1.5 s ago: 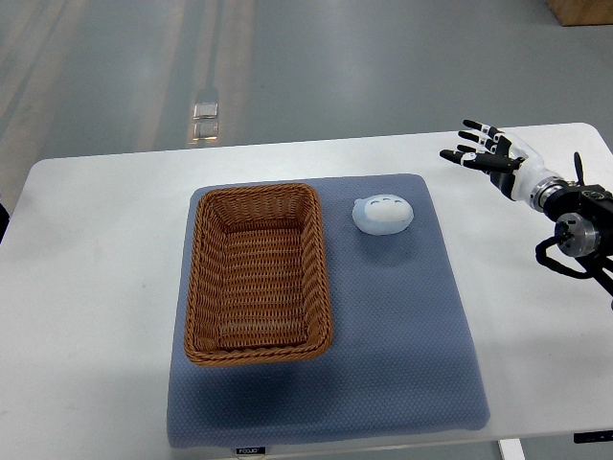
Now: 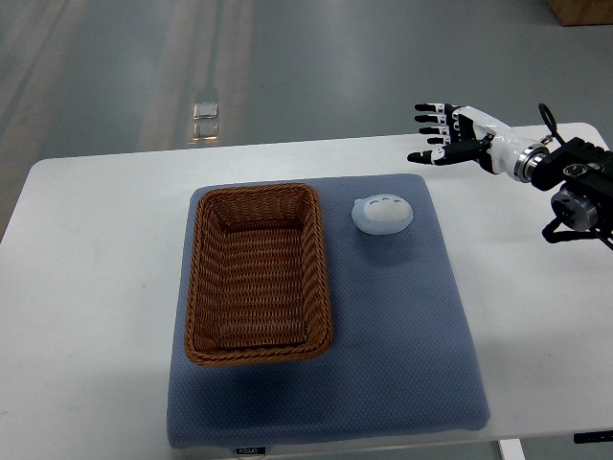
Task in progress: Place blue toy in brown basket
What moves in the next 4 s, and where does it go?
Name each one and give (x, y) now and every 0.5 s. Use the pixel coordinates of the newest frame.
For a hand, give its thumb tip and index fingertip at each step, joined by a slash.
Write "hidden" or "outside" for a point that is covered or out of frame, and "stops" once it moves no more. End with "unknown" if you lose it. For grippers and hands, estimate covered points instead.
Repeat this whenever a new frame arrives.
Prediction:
light blue plush toy: (383, 215) (383, 215) (383, 215) (385, 216) (364, 177) (279, 184) (262, 235) (270, 255) (257, 251)
white and black robot hand: (409, 158)/(416, 107) (397, 197)/(386, 145) (385, 235)/(355, 182) (382, 238)/(358, 201) (359, 191)/(345, 158) (280, 196)/(255, 158) (270, 239)/(219, 177) (338, 134)/(334, 62) (404, 127)/(431, 91)

